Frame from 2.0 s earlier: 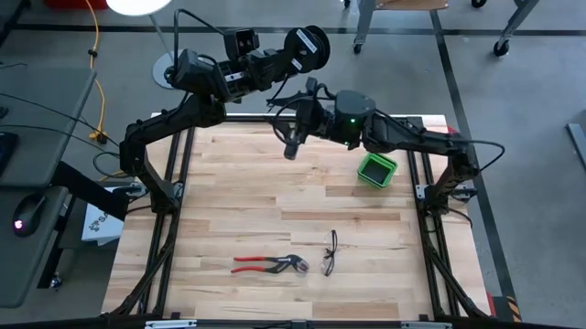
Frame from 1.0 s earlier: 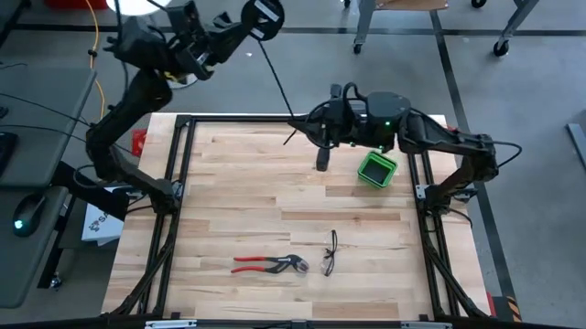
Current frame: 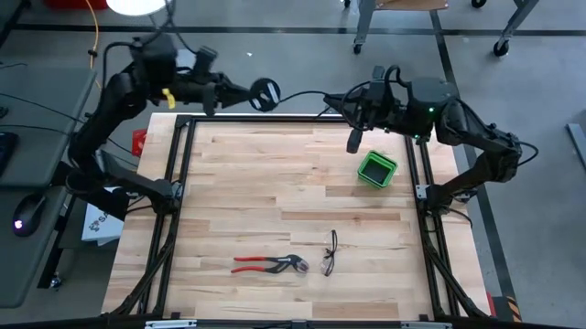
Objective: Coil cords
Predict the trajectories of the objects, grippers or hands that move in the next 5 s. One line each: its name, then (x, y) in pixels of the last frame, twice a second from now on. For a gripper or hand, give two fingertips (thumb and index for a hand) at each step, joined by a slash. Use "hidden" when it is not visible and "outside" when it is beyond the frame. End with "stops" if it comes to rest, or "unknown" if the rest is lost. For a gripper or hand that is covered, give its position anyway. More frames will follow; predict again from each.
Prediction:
black cord spool: (265, 95) (301, 142) (313, 115) (325, 88) (325, 71) (305, 68) (299, 59) (299, 58) (299, 58) (286, 59) (273, 61)
robot's left gripper: (255, 95)/(255, 95) (291, 139)/(291, 139) (320, 118)/(320, 118) (324, 86)/(324, 86) (312, 71)/(312, 71) (287, 70)/(287, 70) (285, 62)/(285, 62) (286, 60)/(285, 60) (285, 59)/(285, 59) (269, 34)/(269, 34) (260, 50)/(260, 50)
robot's right gripper: (325, 98)/(325, 98) (325, 96)/(325, 96) (316, 107)/(316, 107) (312, 114)/(312, 114) (311, 117)/(312, 114) (309, 111)/(312, 99) (274, 100)/(280, 86) (257, 98)/(264, 84) (259, 90)/(262, 85) (266, 99)/(266, 99) (292, 112)/(292, 112)

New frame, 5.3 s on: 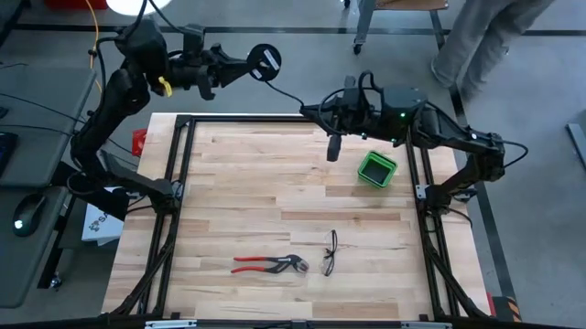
black cord spool: (265, 62) (268, 85) (271, 97) (275, 68) (290, 58) (298, 48) (293, 37) (289, 26) (287, 57) (289, 93) (292, 127)
robot's left gripper: (254, 64)/(254, 64) (255, 93)/(255, 93) (262, 103)/(262, 103) (260, 56)/(260, 56) (284, 52)/(284, 52) (282, 53)/(282, 53) (285, 55)/(285, 55) (274, 30)/(274, 30) (279, 55)/(279, 55) (268, 103)/(268, 103) (276, 135)/(276, 135)
robot's right gripper: (300, 112)/(300, 112) (308, 108)/(308, 108) (309, 105)/(309, 105) (291, 105)/(295, 95) (257, 93)/(263, 79) (258, 92)/(263, 78) (262, 84)/(264, 76) (265, 95)/(265, 94) (289, 108)/(289, 108) (303, 110)/(303, 110) (303, 113)/(303, 113)

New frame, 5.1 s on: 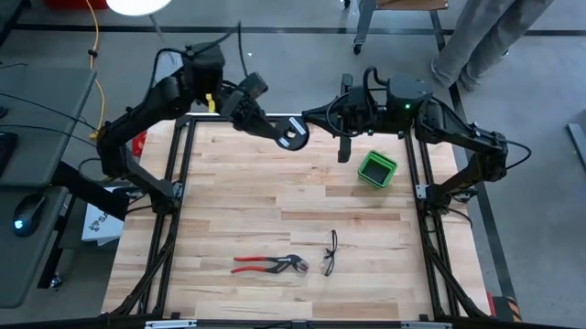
black cord spool: (292, 133) (290, 128) (287, 122) (285, 117) (287, 140) (289, 163) (291, 174) (293, 176) (295, 177) (299, 183) (319, 186)
robot's left gripper: (279, 140)/(279, 140) (296, 148)/(296, 148) (294, 134)/(294, 134) (277, 130)/(277, 130) (251, 157)/(251, 157) (273, 182)/(273, 182) (285, 187)/(285, 187) (289, 186)/(289, 186) (291, 183)/(291, 183) (279, 192)/(279, 194) (250, 204)/(251, 209)
robot's right gripper: (303, 113)/(303, 113) (295, 116)/(295, 114) (293, 123)/(295, 110) (296, 130)/(299, 119) (301, 138)/(303, 126) (311, 181)/(313, 172) (299, 181)/(301, 171) (301, 188)/(302, 179) (300, 185)/(300, 180) (306, 186)/(306, 186) (324, 189)/(324, 189)

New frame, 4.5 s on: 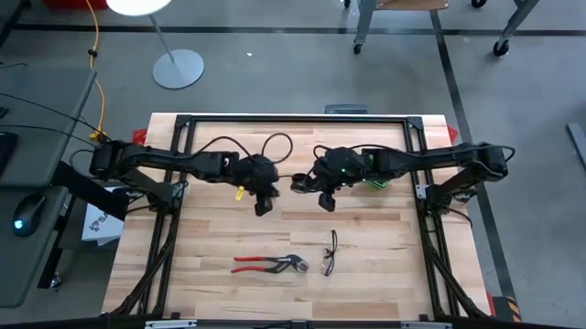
black cord spool: (299, 183) (319, 186) (292, 203) stops
hand on the right: outside outside outside outside outside outside outside outside (502, 38)/(500, 47) (513, 96)/(516, 103) (521, 139)/(528, 145)
robot's left gripper: (279, 192)/(279, 194) (250, 204)/(251, 209) (247, 200)/(249, 204) (247, 202)/(248, 206) (247, 204)/(248, 208) (253, 186)/(255, 190) (258, 172)/(258, 172) (250, 186)/(250, 186) (250, 199)/(250, 199) stops
robot's right gripper: (306, 186)/(306, 186) (324, 189)/(324, 189) (297, 201)/(297, 201) (291, 202)/(291, 202) (291, 199)/(295, 197) (310, 179)/(314, 174) (331, 139)/(331, 139) (351, 150)/(351, 150) (343, 173)/(343, 173) (344, 192)/(344, 192) (358, 197)/(358, 197)

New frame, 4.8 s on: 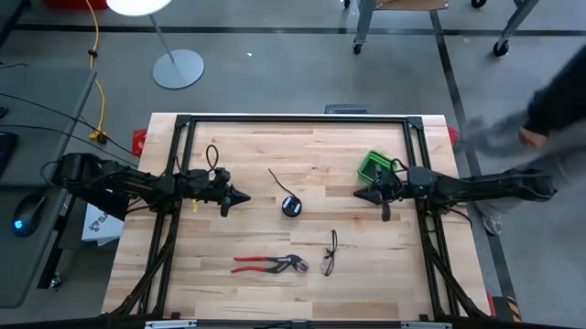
robot's left gripper: (250, 199)/(250, 199) (250, 199)/(250, 199) (250, 199)/(250, 199) (250, 199)/(250, 199) (238, 198)/(238, 198) (230, 191)/(230, 191) stops
robot's right gripper: (351, 194)/(351, 194) (363, 193)/(363, 193) (368, 185)/(368, 185) stops

